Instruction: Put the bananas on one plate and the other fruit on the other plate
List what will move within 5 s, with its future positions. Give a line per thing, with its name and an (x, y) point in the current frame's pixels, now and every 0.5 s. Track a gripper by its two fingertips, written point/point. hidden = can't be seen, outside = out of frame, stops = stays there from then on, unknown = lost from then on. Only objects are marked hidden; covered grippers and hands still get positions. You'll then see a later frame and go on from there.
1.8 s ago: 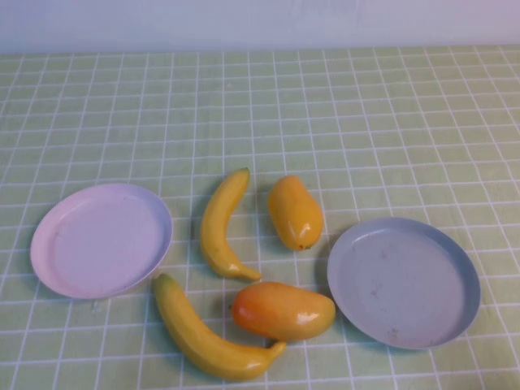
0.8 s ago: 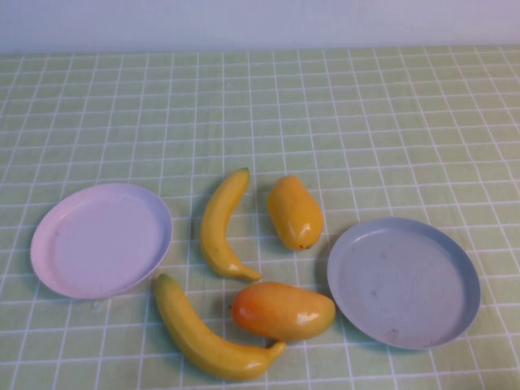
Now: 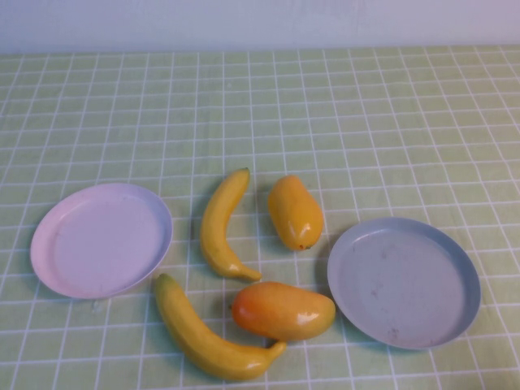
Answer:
red-orange mango: (283, 311) (283, 311) (283, 311) (283, 311) (283, 311) (282, 312) (284, 310) (292, 266) (93, 185) (76, 233) (86, 231)
robot's left gripper: outside outside (77, 260)/(77, 260) (223, 263)/(223, 263) (283, 263)/(273, 322) (295, 281)/(283, 337) (292, 285)/(279, 335) (290, 249)/(291, 295) (78, 179)/(118, 195) (61, 227)/(101, 241) (62, 189)/(116, 205)

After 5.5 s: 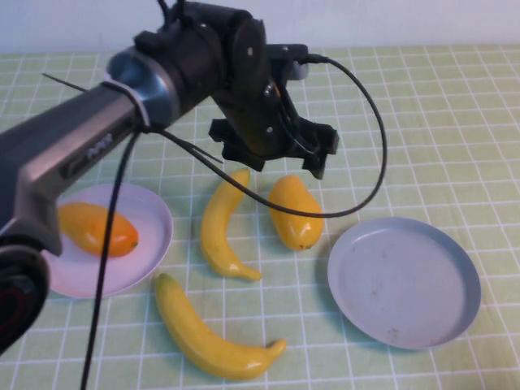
red-orange mango: (96, 229) hidden hidden (88, 238) (87, 238) (87, 238) (83, 246) (78, 254) (75, 257) (72, 260) (86, 248)
yellow-orange mango: (295, 212) (291, 212) (287, 212) (267, 182) (180, 169) (116, 169) (116, 186) (119, 202) (115, 206) (110, 210) (115, 205)
robot's left gripper: (267, 164)/(318, 171) (270, 202)/(321, 209) (265, 216)/(314, 224) (263, 189)/(301, 202) (153, 140)/(189, 164) (86, 150)/(112, 182) (105, 185)/(123, 217) (99, 193)/(123, 224) (82, 173)/(110, 206) (103, 185)/(142, 218) (94, 164)/(138, 194)

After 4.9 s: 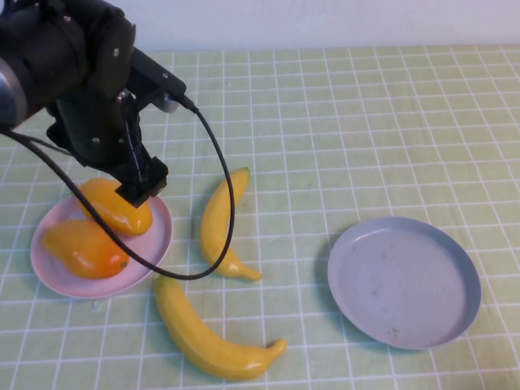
robot's left gripper: (93, 159)/(137, 195) (77, 236)/(80, 237) (16, 257)/(17, 257) outside/(1, 230) outside outside outside stops
robot's right gripper: outside outside outside outside outside outside outside outside outside outside (512, 259)/(512, 259)

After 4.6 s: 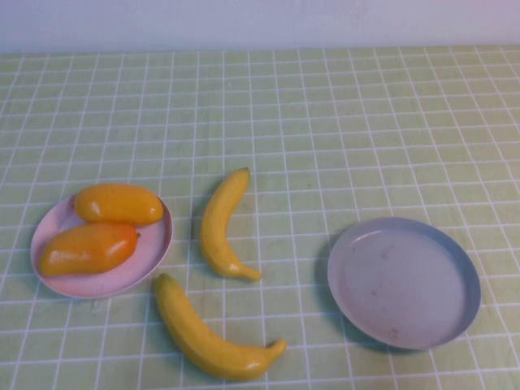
large banana: (209, 339) (209, 339) (209, 339) (207, 339) (208, 315) (366, 263) (434, 260) (424, 278) stops
small banana: (222, 228) (222, 228) (222, 228) (222, 228) (222, 228) (222, 228) (222, 228) (222, 228) (222, 228) (222, 228) (240, 201)
robot's right gripper: outside (459, 270)/(459, 270) (239, 351)/(263, 320) (182, 371)/(209, 327) (196, 357)/(212, 333) (371, 232)/(398, 219) (405, 269)/(432, 264) (390, 290)/(441, 280) (276, 213)/(324, 203) (191, 224)/(233, 215) (207, 234)/(230, 229)

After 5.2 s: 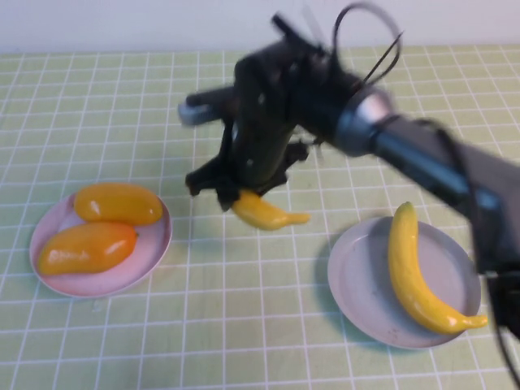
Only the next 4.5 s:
small banana: (253, 184) (379, 253) (379, 291) (380, 294) stops
robot's right gripper: (225, 202)/(249, 194) (347, 257)/(376, 254) (349, 293)/(377, 292) (353, 281)/(393, 280) (499, 270)/(499, 270) (515, 324)/(515, 324) outside outside outside outside

